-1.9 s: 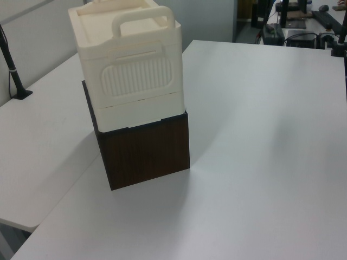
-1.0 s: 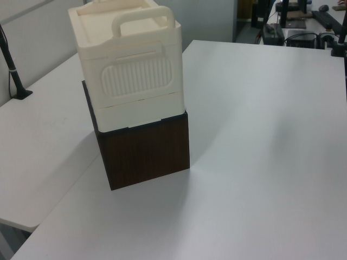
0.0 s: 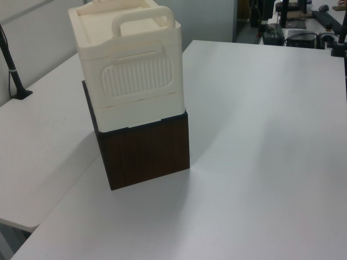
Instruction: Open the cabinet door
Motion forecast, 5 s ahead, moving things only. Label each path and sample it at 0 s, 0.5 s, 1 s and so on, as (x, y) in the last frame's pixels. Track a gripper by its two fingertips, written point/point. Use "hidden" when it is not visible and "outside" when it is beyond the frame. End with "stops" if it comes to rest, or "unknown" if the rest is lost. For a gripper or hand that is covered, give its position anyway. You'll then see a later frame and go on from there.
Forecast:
gripper: (253, 23)/(261, 32) (239, 31)/(246, 35) (219, 32)/(227, 37) (205, 40)/(207, 42) (193, 47)/(195, 50) (188, 44)/(191, 48) (185, 45)/(188, 49) (184, 50)/(188, 54) (180, 52)/(184, 57) (179, 59)/(182, 62) (180, 59)/(181, 61)

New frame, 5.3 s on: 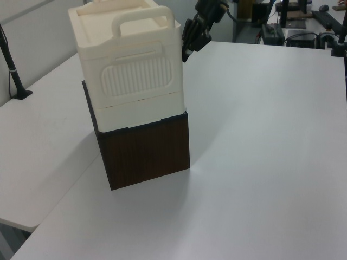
cream plastic cabinet door: hidden (177, 51) (187, 46) (192, 40) (194, 35) (192, 32) (190, 30) stops
gripper: (180, 59)/(181, 61) (192, 55)/(194, 57) (213, 47)/(215, 49) (231, 32)/(236, 37) (233, 20)/(237, 27) (224, 18)/(225, 26) (221, 11)/(219, 20) (228, 9)/(226, 17) (269, 6)/(272, 12) (270, 20)/(267, 28) (265, 24)/(261, 33)

